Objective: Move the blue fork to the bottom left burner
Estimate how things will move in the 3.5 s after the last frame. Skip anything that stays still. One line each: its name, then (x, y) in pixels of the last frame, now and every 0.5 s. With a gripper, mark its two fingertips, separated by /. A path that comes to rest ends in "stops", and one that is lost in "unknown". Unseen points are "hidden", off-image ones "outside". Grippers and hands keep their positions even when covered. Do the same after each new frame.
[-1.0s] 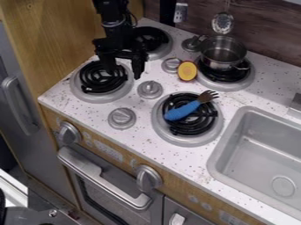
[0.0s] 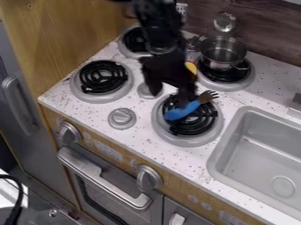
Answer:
blue-handled fork: (190, 107) (190, 107) (184, 103) (181, 102) (173, 96) (150, 81) (114, 65) hidden
black gripper: (154, 95)/(184, 105) (169, 107)/(197, 118) (166, 115)/(191, 127) (169, 117)/(185, 124) (165, 113)/(176, 116) (142, 96)/(153, 100) (100, 82)/(112, 86) (82, 86)/(98, 91)

